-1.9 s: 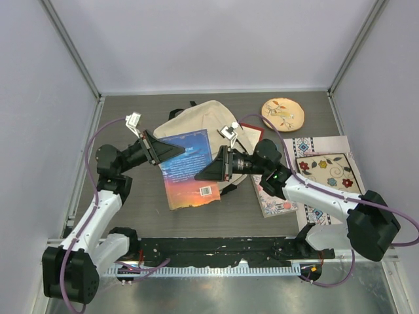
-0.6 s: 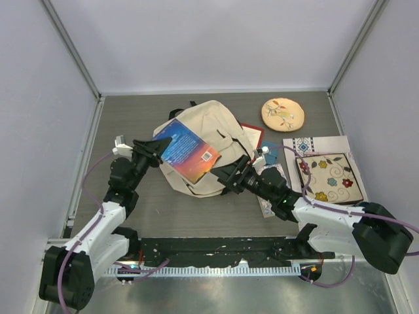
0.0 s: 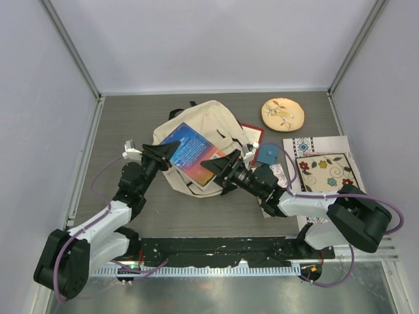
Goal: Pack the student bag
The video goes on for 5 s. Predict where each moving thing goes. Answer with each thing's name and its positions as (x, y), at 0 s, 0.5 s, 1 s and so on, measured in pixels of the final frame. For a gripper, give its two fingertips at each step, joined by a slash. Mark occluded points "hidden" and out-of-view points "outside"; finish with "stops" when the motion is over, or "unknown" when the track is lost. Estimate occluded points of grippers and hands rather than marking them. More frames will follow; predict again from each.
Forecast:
blue and orange book: (193, 155) (194, 151) (224, 155) (255, 159) (283, 145) (286, 150) (287, 150) (288, 151) (277, 156) (255, 166) (238, 172)
robot's left gripper: (179, 145)/(178, 141) (178, 144)/(177, 140) (170, 150)/(174, 142) (193, 165)/(204, 160) (211, 177)/(224, 182) (220, 176)/(233, 182) (225, 179)/(232, 182) (227, 178)/(227, 178) (219, 163)/(219, 163) (217, 156)/(218, 156) (216, 155)/(216, 155)
robot's right gripper: (201, 163)/(204, 171) (201, 164)/(202, 167) (239, 157)/(241, 160) (256, 167)/(260, 171) (282, 157)/(286, 160) (283, 161)/(288, 165) (284, 161)/(289, 165) (284, 161)/(289, 165) (278, 167)/(282, 171) (258, 182)/(262, 185) (242, 174)/(244, 178)

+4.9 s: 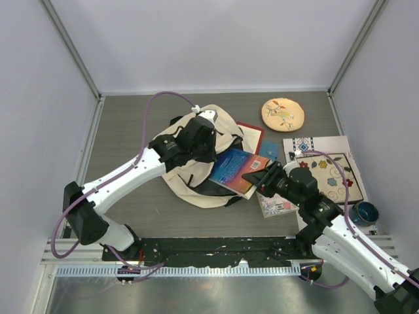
blue and orange book: (239, 172) (227, 169) (216, 166) (208, 164) hidden hidden (193, 160) (192, 159) (191, 158) hidden hidden
cream backpack: (201, 156) (201, 159) (201, 162) (200, 163) (198, 162) (198, 163) (196, 163) (194, 162) (192, 162) (190, 163) (188, 167)
robot's left gripper: (216, 155)/(216, 155) (215, 152)/(215, 152) (215, 151)/(215, 151) (213, 150)/(213, 150) (212, 150)/(212, 150) (205, 156)/(206, 156) (199, 156)/(199, 156) (199, 156)/(200, 156) (196, 157)/(197, 157) (183, 163)/(184, 163) (176, 170)/(191, 170)
robot's right gripper: (243, 175)/(246, 179) (232, 170)/(235, 174) (219, 173)/(221, 177) (205, 161)/(207, 164) (196, 159)/(198, 162) (193, 162)/(200, 169) (197, 168)/(210, 177) (206, 175)/(207, 176) (198, 171)/(203, 174) (226, 168)/(240, 172) (263, 166)/(282, 174)

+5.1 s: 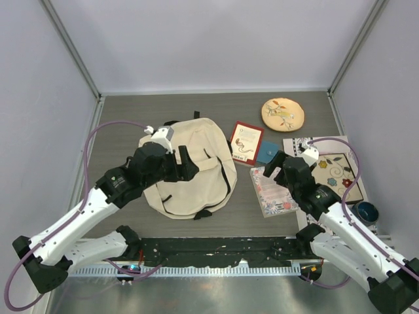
white floral book: (273, 190) (273, 190) (273, 190) (266, 189) (263, 190) (263, 190) (264, 190) (264, 189) (264, 188) (264, 187) (261, 177)
robot's left gripper: (180, 168)/(198, 168) (206, 170)/(226, 170) (214, 167)/(238, 171) (218, 175)/(242, 178) (239, 189)/(259, 190) (247, 196)/(263, 196) (248, 196)/(256, 195) (249, 193)/(255, 193) (251, 192)/(257, 191) (258, 190)/(259, 190) (256, 187)/(257, 188)
robot's right gripper: (267, 166)/(287, 175) (273, 169)/(294, 179) (274, 176)/(293, 188) (267, 181)/(283, 192) (265, 183)/(280, 196) (266, 185)/(280, 197) (269, 188)/(279, 196) (269, 188)/(279, 195) (269, 188)/(279, 195) (268, 187)/(278, 195) (267, 174)/(281, 185)

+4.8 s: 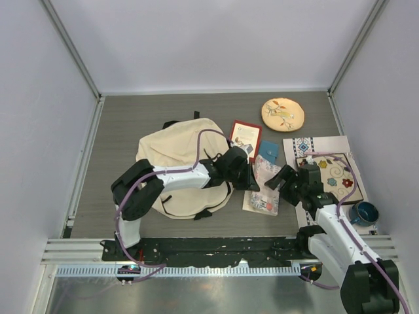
white floral book: (263, 186) (255, 157) (260, 162) (259, 165) (258, 167) (257, 168) (256, 170) (251, 173) (228, 169) (202, 163) (207, 159)
robot's left gripper: (258, 190)/(259, 190) (248, 166)/(248, 166) (247, 171)/(247, 171) (247, 172)/(247, 172) (229, 157)/(242, 162) (241, 151)/(249, 155) (247, 150)/(250, 152) (245, 154)/(247, 155) (185, 153)/(188, 151) (182, 157)/(184, 155) (191, 152)/(192, 149)
robot's right gripper: (266, 184)/(280, 194) (266, 158)/(280, 168) (259, 154)/(269, 160) (260, 154)/(263, 156) (259, 155)/(260, 156) (257, 155)/(257, 155) (256, 158)/(255, 158) (254, 155)/(257, 157) (256, 165)/(262, 176) (235, 176)/(240, 185) (222, 168)/(226, 177)

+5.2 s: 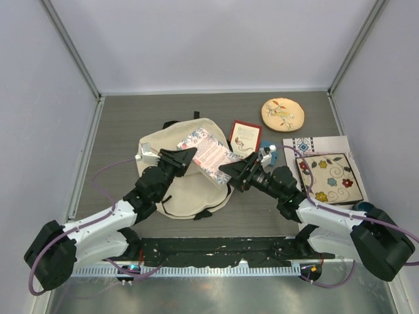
white floral book: (209, 156) (211, 154) (229, 157) (256, 162) (272, 167) (272, 168) (271, 169) (269, 169) (259, 172) (235, 185) (216, 176)
robot's left gripper: (194, 151)/(194, 148) (195, 150)/(195, 147) (190, 155)/(200, 144) (190, 184)/(211, 190) (194, 201)/(211, 213) (197, 202)/(206, 209) (202, 204)/(203, 204) (204, 177)/(204, 178) (201, 159)/(201, 159) (199, 157)/(199, 157) (203, 160)/(203, 160)
robot's right gripper: (220, 167)/(222, 176) (219, 164)/(220, 167) (232, 165)/(234, 167) (266, 174)/(269, 177) (272, 175)/(275, 179) (270, 176)/(274, 180) (270, 177)/(273, 180) (267, 178)/(271, 181) (267, 177)/(271, 180) (241, 191)/(244, 194) (224, 178)/(227, 181)

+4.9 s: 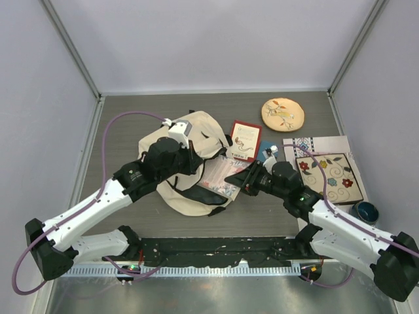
white floral book: (218, 176) (203, 175) (196, 170) (194, 167) hidden hidden hidden hidden (187, 159) hidden hidden
robot's left gripper: (202, 160)/(203, 160) (205, 160)/(205, 160) (204, 162)/(204, 162) (204, 162)/(204, 162) (205, 163)/(205, 163) (205, 163)/(205, 163) (205, 164)/(205, 164) (198, 163)/(199, 163) (186, 165)/(187, 165) (186, 173)/(201, 175) (205, 154)/(226, 158)
robot's right gripper: (226, 179)/(228, 182) (209, 180)/(211, 183) (201, 170)/(204, 173) (198, 177)/(208, 186) (202, 181)/(205, 183) (189, 174)/(197, 180) (197, 179)/(207, 185) (180, 171)/(186, 174) (194, 175)/(202, 178) (237, 173)/(247, 177) (258, 165)/(271, 172)

